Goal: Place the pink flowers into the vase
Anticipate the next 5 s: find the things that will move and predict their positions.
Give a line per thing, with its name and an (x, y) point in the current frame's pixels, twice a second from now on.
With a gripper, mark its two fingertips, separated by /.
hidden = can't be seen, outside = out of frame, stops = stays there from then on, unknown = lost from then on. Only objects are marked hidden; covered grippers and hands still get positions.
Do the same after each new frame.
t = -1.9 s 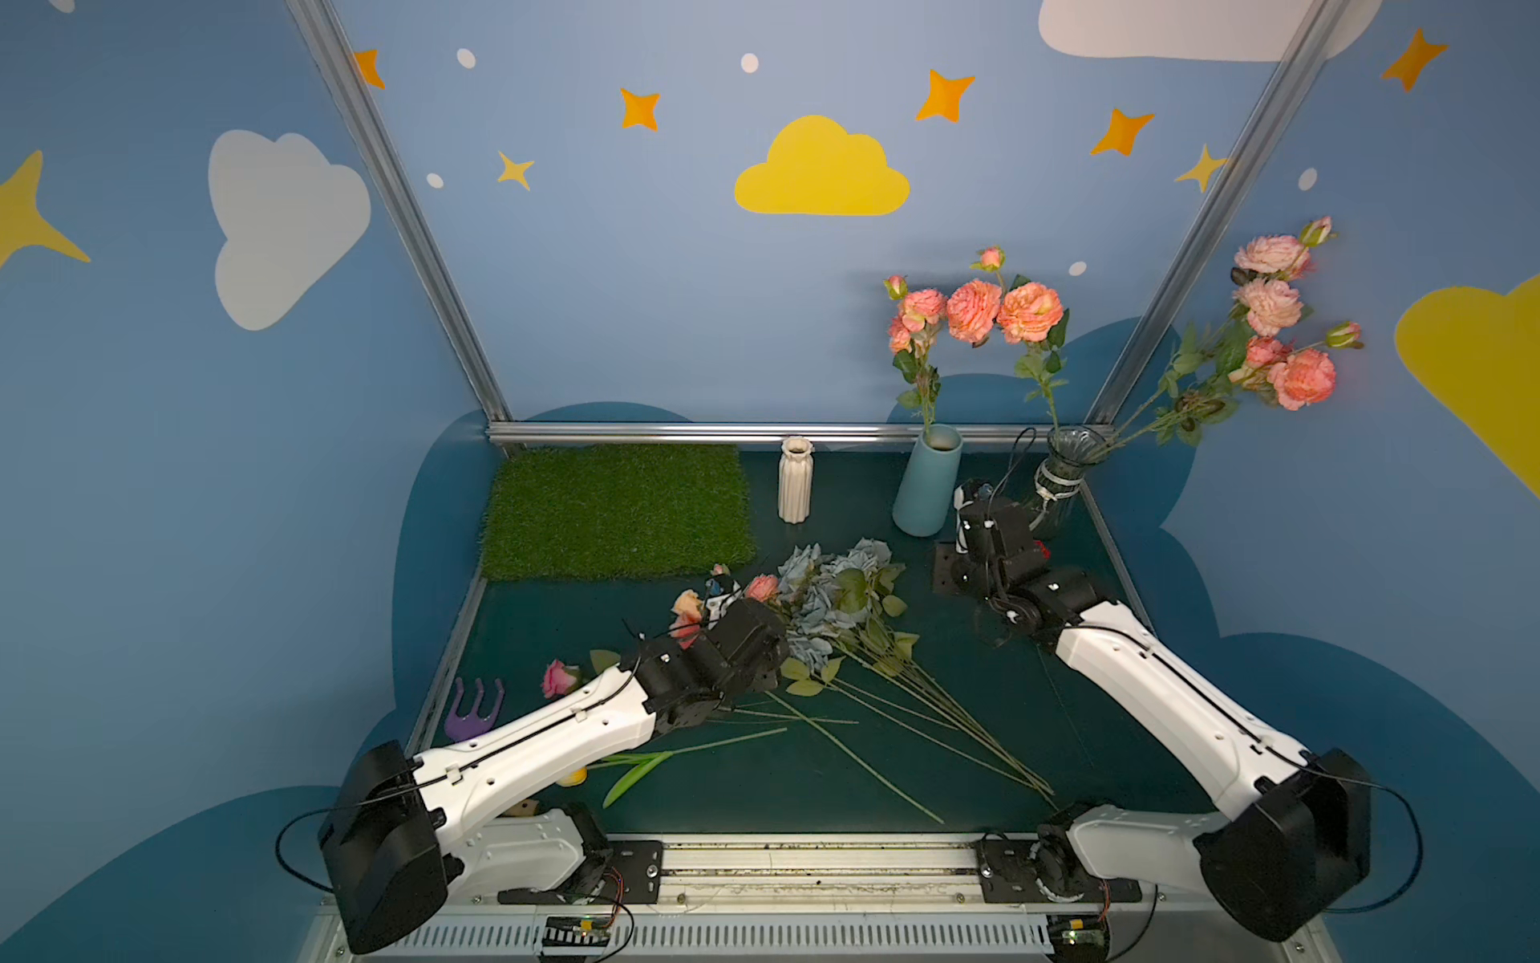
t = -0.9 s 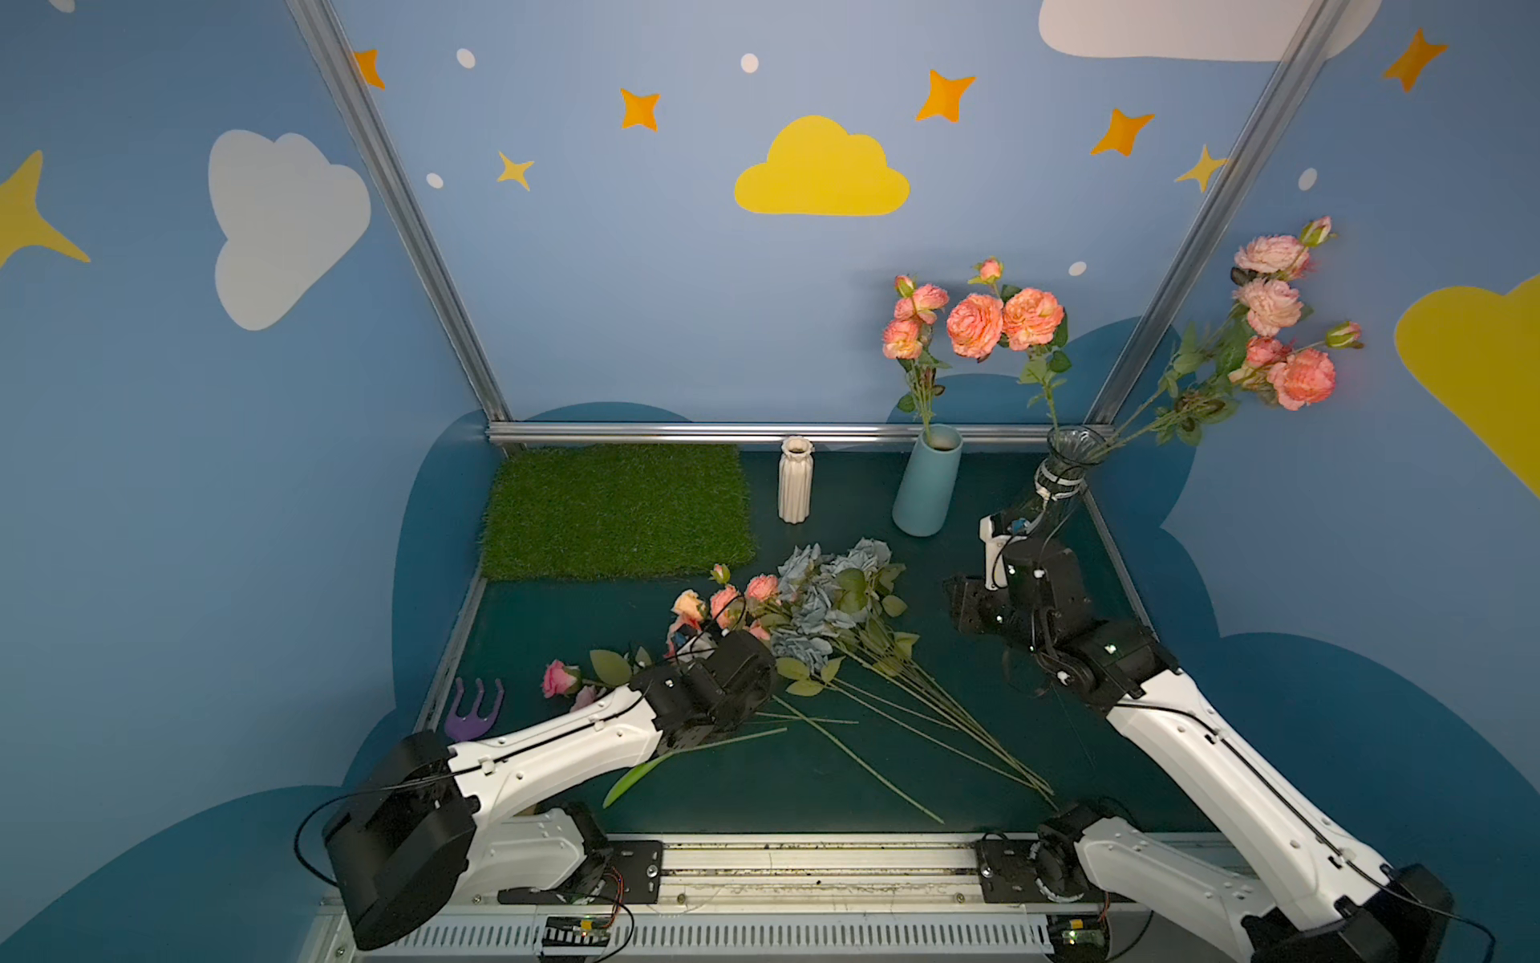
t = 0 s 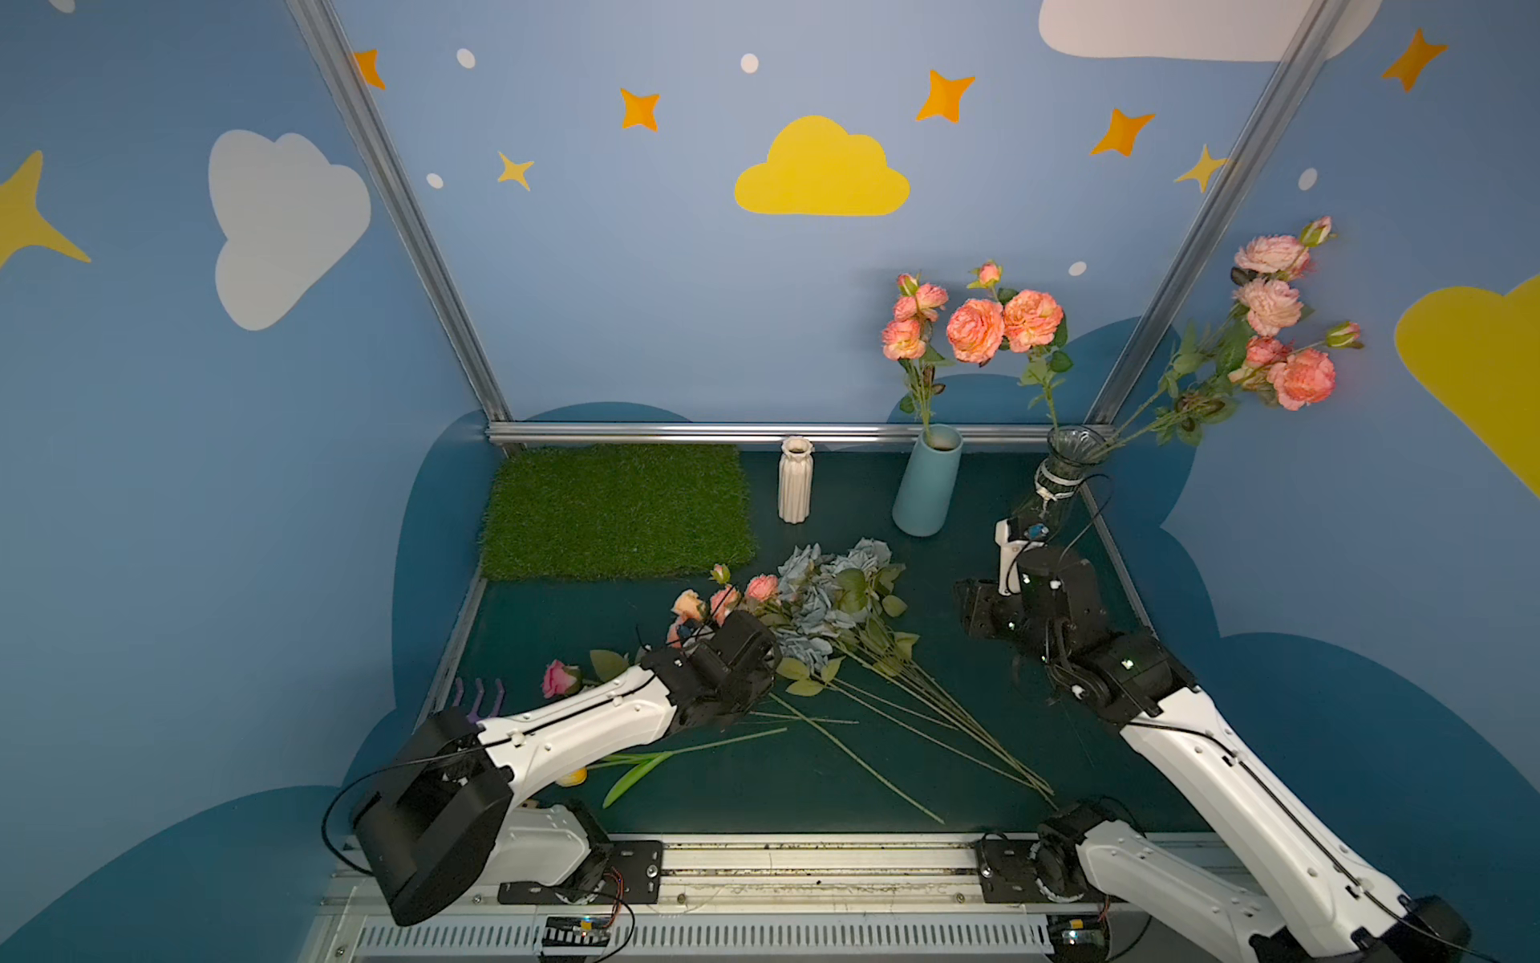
coral pink single rose: (775, 696) (775, 696) (775, 696) (775, 696) (772, 693) (756, 679) (727, 585) (787, 539) (807, 543) (822, 550) (831, 551)
left gripper: (760, 667)/(768, 693) (764, 671)/(764, 696) (766, 675)/(761, 697) (768, 679)/(758, 698) (764, 684)/(759, 691) (756, 674)/(753, 681) (746, 612)/(748, 619) (801, 573)/(804, 580) (817, 571)/(820, 578) (828, 571)/(831, 578) (836, 569)/(838, 578)
right gripper: (955, 590)/(960, 616) (960, 590)/(965, 616) (964, 590)/(968, 616) (967, 590)/(972, 616) (977, 590)/(982, 616) (977, 590)/(982, 616) (943, 590)/(946, 616) (881, 580)/(878, 607) (853, 592)/(850, 615) (837, 593)/(837, 612) (837, 594)/(837, 604)

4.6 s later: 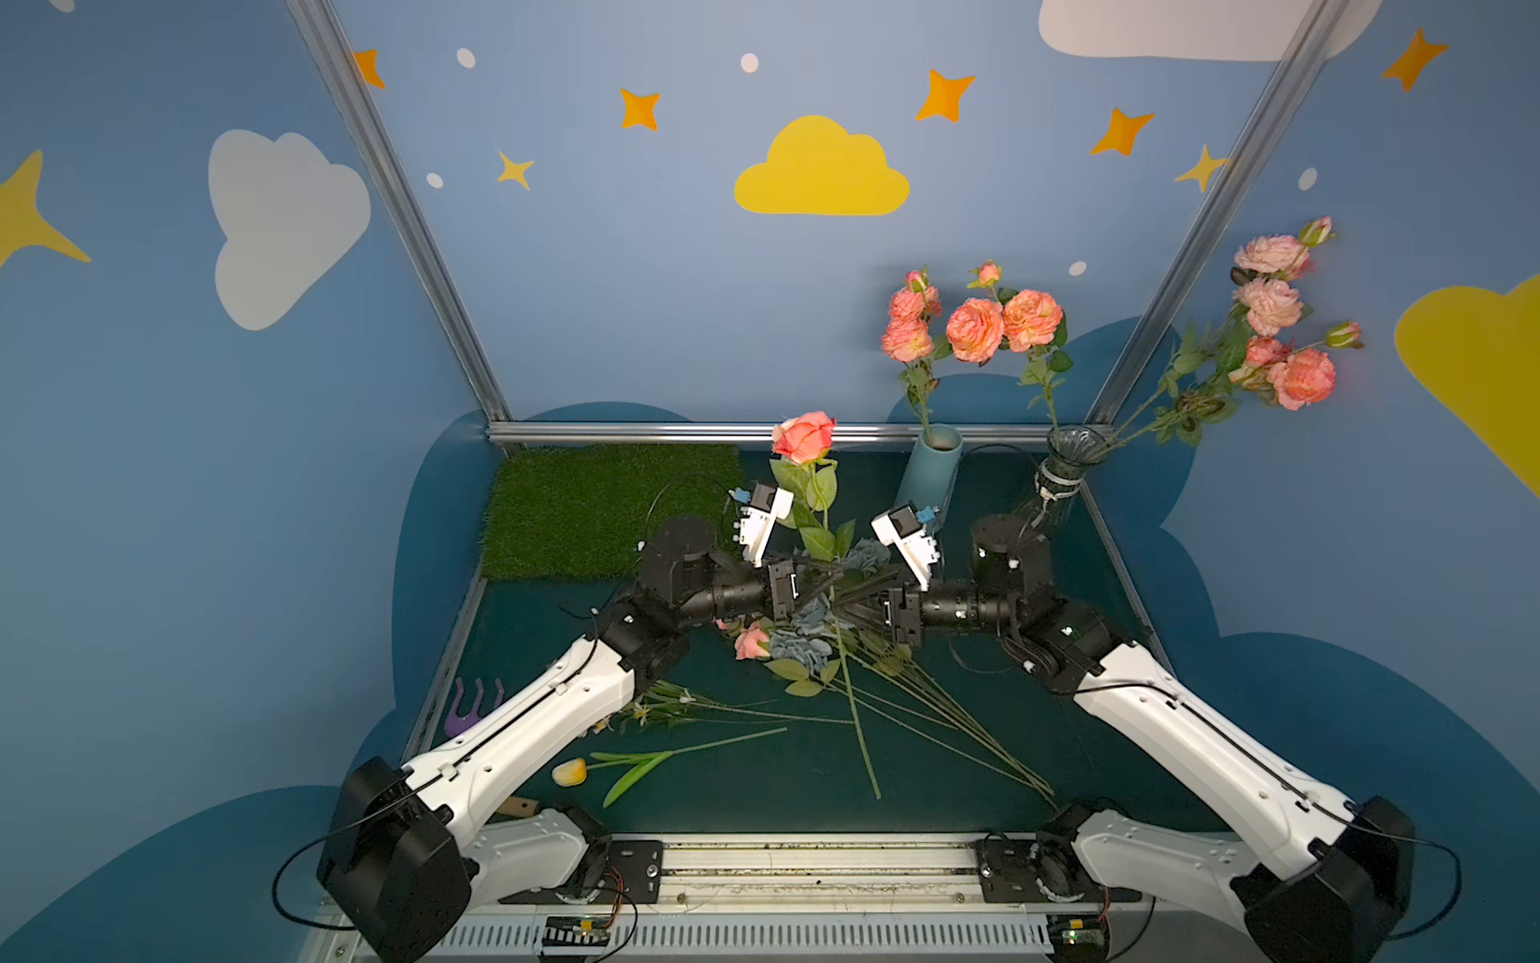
coral pink single rose: (825, 551) (833, 551) (873, 497) (912, 373) (904, 304) (936, 227) (936, 274) (941, 340) (966, 355) (982, 375) (947, 362)
left gripper: (830, 571)/(833, 578) (837, 568)/(840, 578) (813, 552)/(818, 578) (773, 568)/(782, 598) stops
right gripper: (835, 592)/(835, 612) (837, 595)/(837, 602) (875, 553)/(875, 560) (910, 451)/(914, 456) (900, 392)/(907, 395) (916, 339)/(924, 342) (919, 361)/(926, 364) (924, 401)/(932, 403) (936, 408)/(945, 411) (936, 416)/(956, 420) (950, 428)/(973, 435)

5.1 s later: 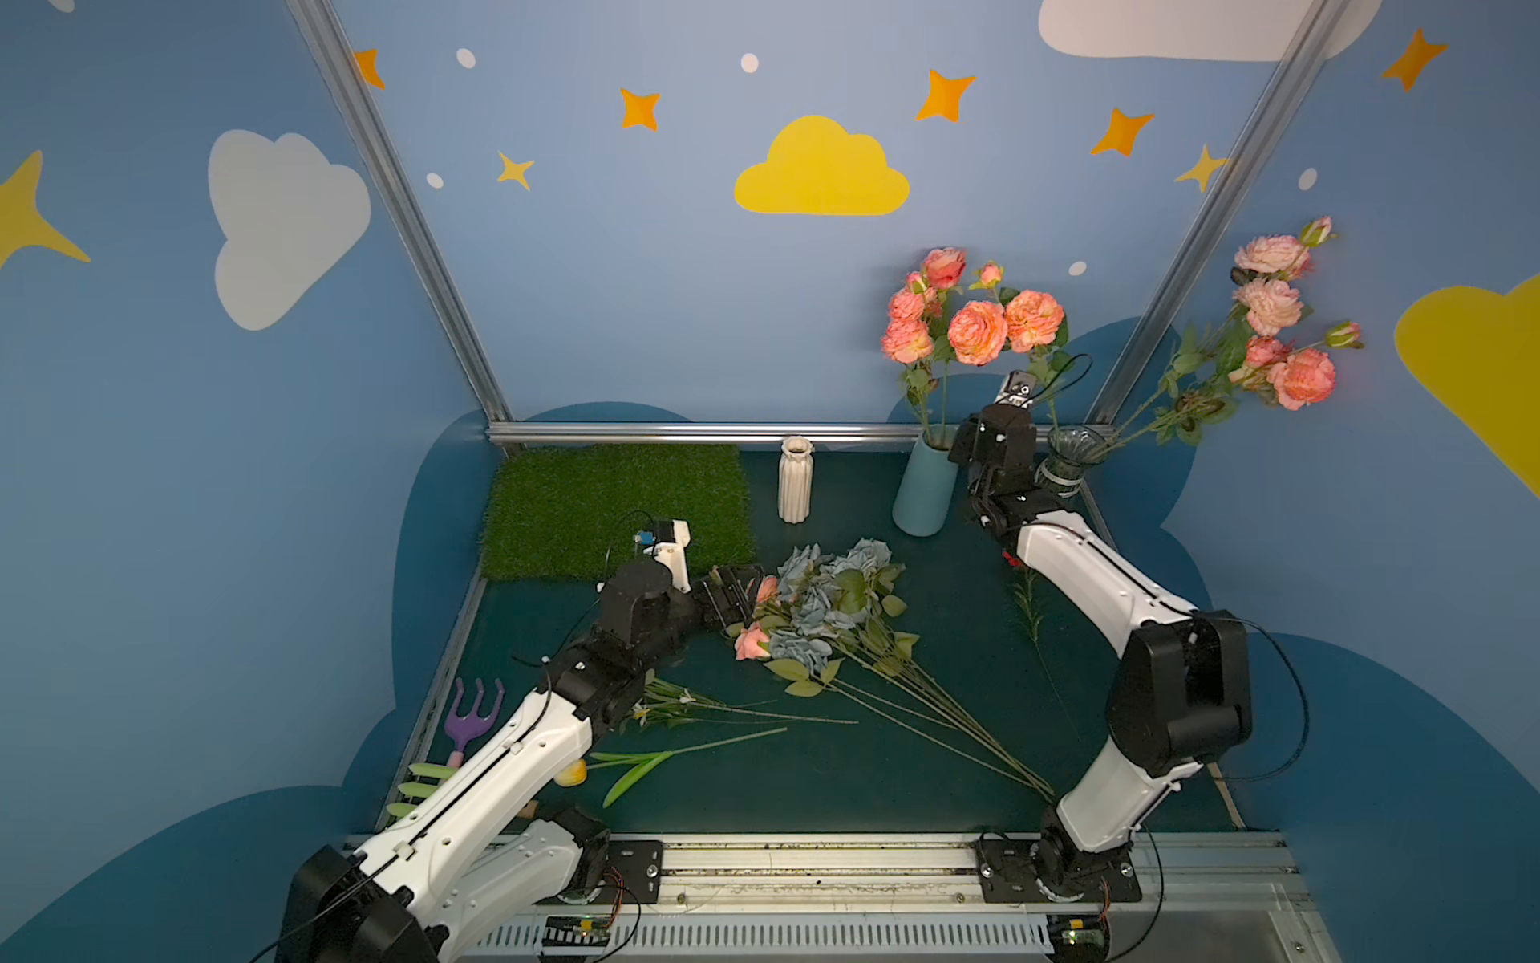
left gripper: (763, 568)/(775, 599) (759, 600)/(774, 630) (788, 638)/(804, 666) (795, 657)/(810, 686) (719, 654)/(736, 683) (666, 665)/(681, 692) (650, 678)/(661, 706) (655, 677)/(663, 707) (673, 675)/(678, 706) (782, 648)/(792, 679) (849, 657)/(840, 689)
right gripper: (953, 431)/(977, 438) (966, 472)/(985, 485) (967, 534)/(979, 556) (959, 576)/(965, 602) (934, 587)/(937, 615) (893, 603)/(898, 632) (855, 618)/(863, 647) (845, 621)/(855, 650) (851, 617)/(860, 646) (905, 602)/(910, 631) (938, 602)/(943, 631)

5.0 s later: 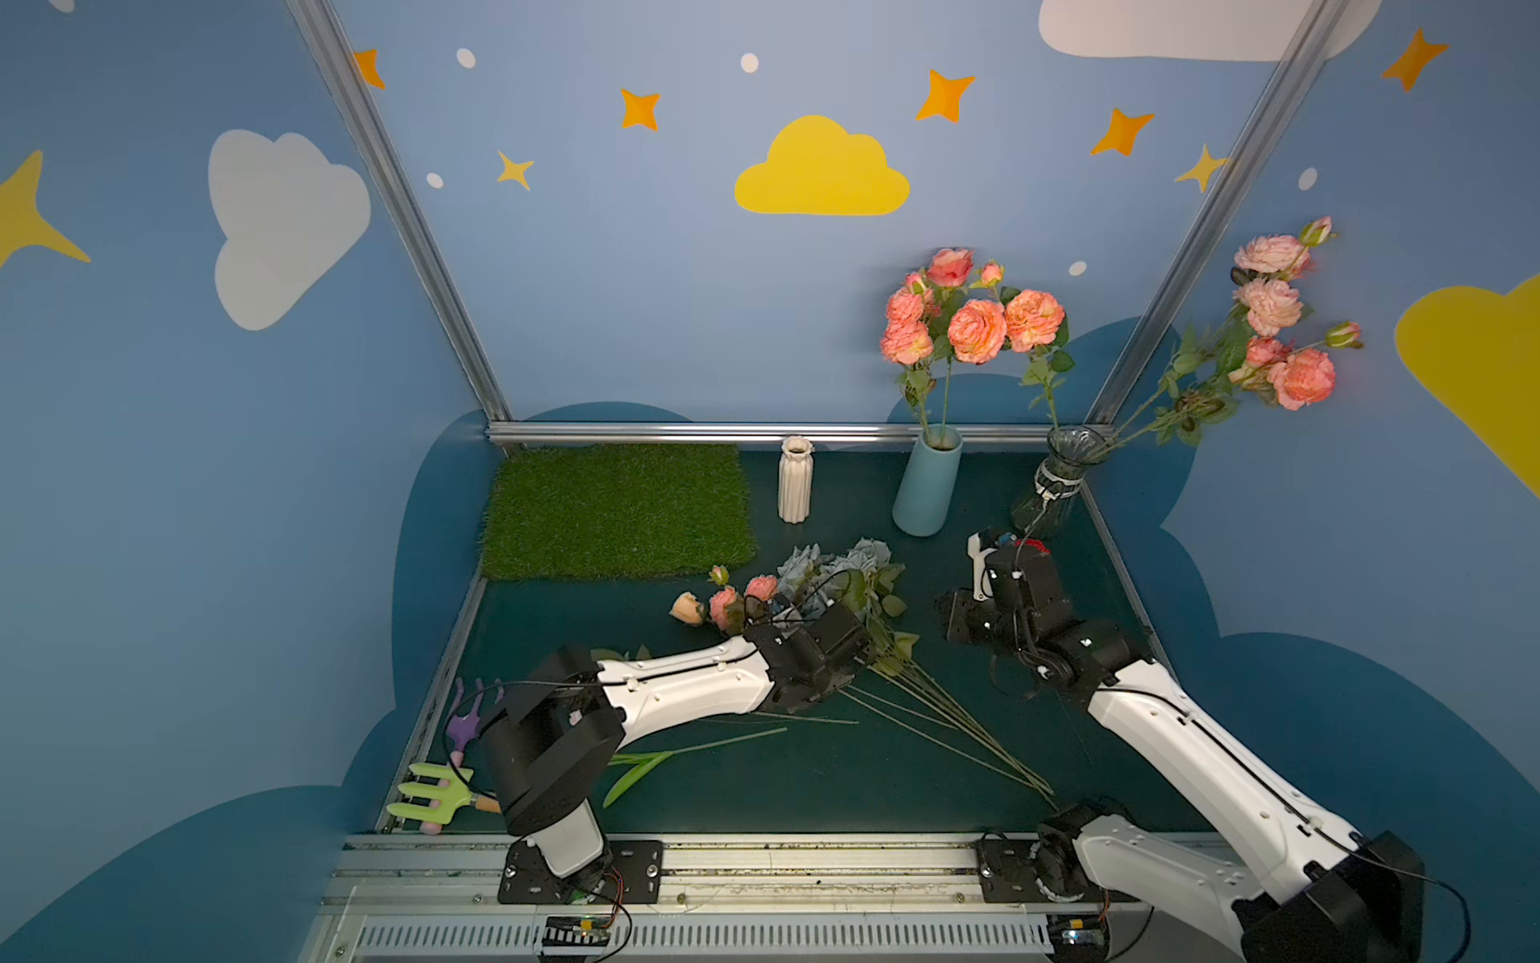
left gripper: (849, 657)/(840, 689) (849, 671)/(832, 699) (865, 672)/(846, 700) (882, 670)/(863, 699) (866, 672)/(847, 701) (854, 674)/(835, 703) (854, 674)/(835, 701) (849, 681)/(840, 696) (857, 689)/(849, 698) (873, 684)/(857, 708) (875, 686)/(857, 710)

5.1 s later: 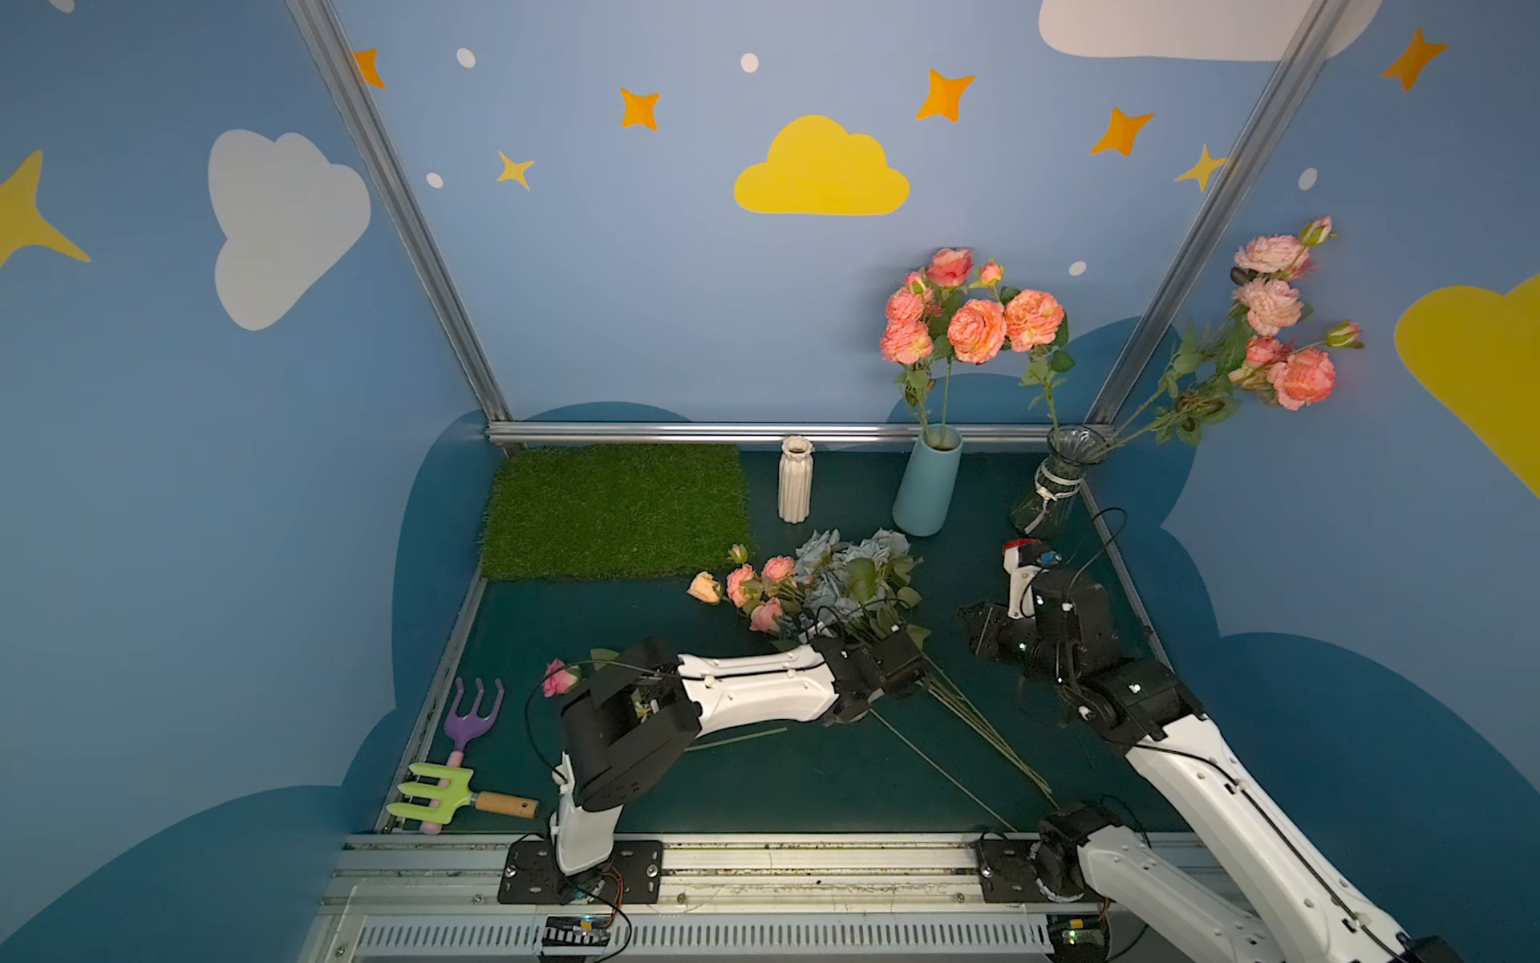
pale pink single rose: (854, 696) (854, 696) (860, 689) (865, 683) (854, 668) (812, 617) (790, 576) (773, 537) (811, 542) (837, 556) (845, 556)
left gripper: (876, 686)/(857, 710) (864, 691)/(854, 703) (871, 694)/(864, 704) (879, 698)/(874, 705) (872, 692)/(867, 699) (835, 655)/(830, 663) (804, 612)/(802, 619) (774, 567)/(775, 575) (810, 555)/(812, 562) (835, 559)/(837, 566) (842, 562)/(845, 569)
right gripper: (965, 612)/(970, 638) (965, 612)/(970, 638) (966, 613)/(971, 639) (967, 614)/(972, 640) (965, 613)/(970, 639) (950, 608)/(954, 634) (924, 606)/(927, 632) (896, 605)/(899, 631) (880, 590)/(880, 614) (867, 579)/(867, 599) (864, 572)/(864, 591)

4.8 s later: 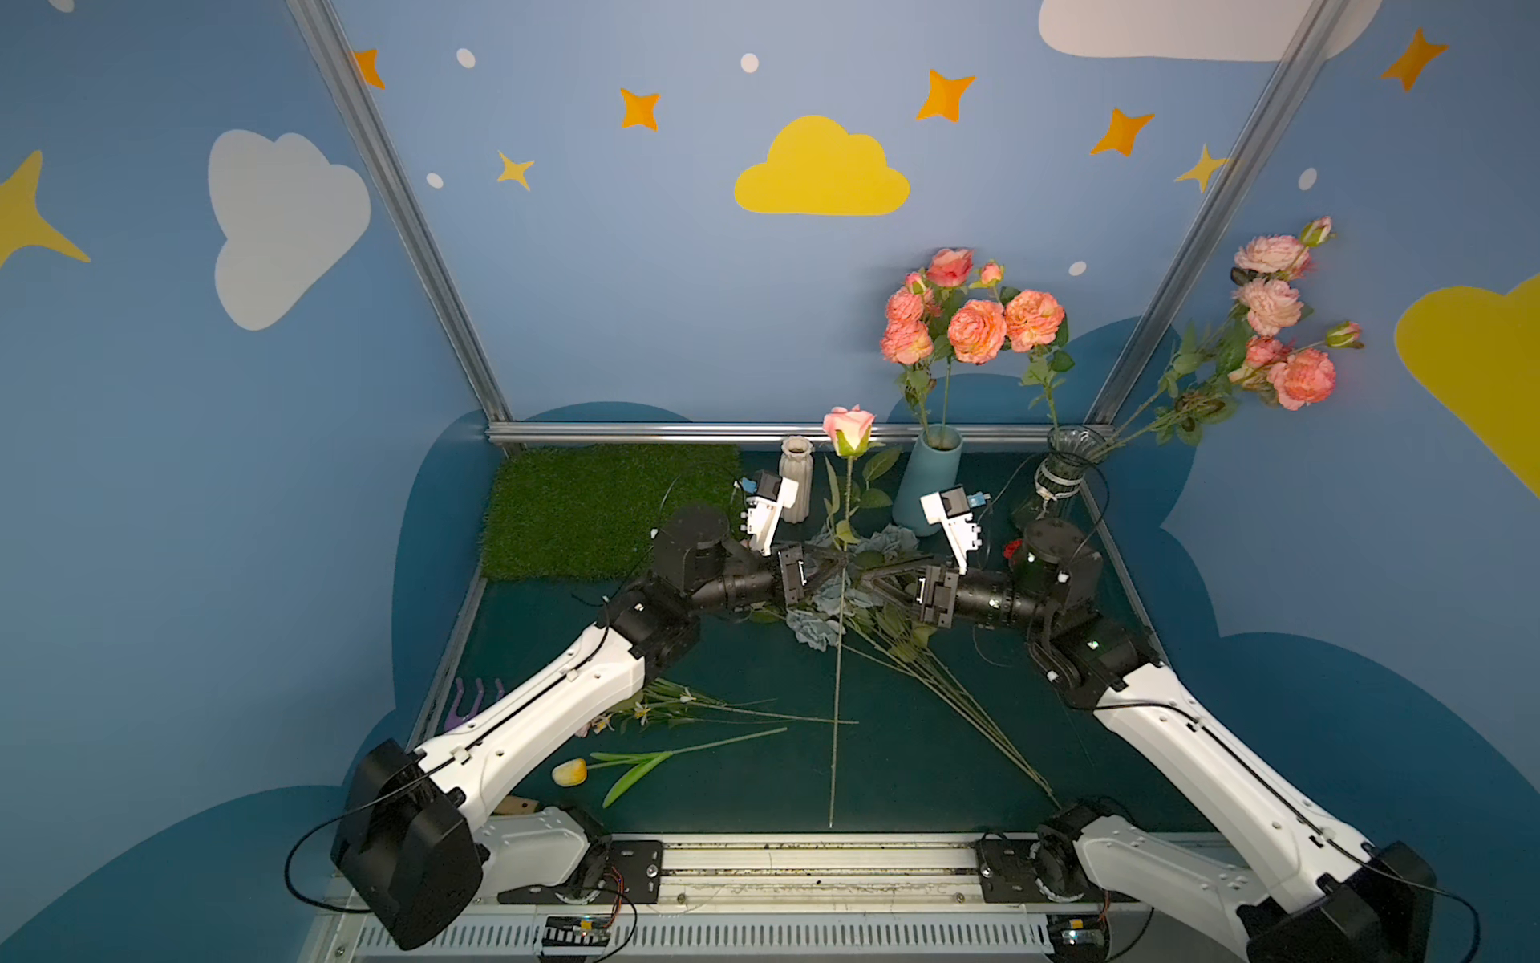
pale pink single rose: (845, 559) (845, 554) (845, 554) (852, 554) (849, 556) (847, 547) (854, 544) (854, 544) (865, 530) (893, 509) (929, 462)
left gripper: (842, 563)/(845, 571) (842, 561)/(845, 568) (842, 561)/(845, 568) (847, 561)/(849, 568) (847, 563)/(849, 571) (845, 561)/(847, 568) (845, 575)/(847, 585) (845, 571)/(847, 590) (814, 557)/(819, 585) (772, 550)/(783, 581) (739, 547)/(751, 578)
right gripper: (861, 573)/(861, 592) (865, 572)/(865, 591) (861, 575)/(861, 595) (852, 580)/(852, 599) (861, 580)/(861, 599) (852, 580)/(852, 599) (845, 573)/(845, 587) (847, 573)/(847, 580) (857, 563)/(857, 570) (886, 544)/(886, 551) (924, 506)/(926, 513)

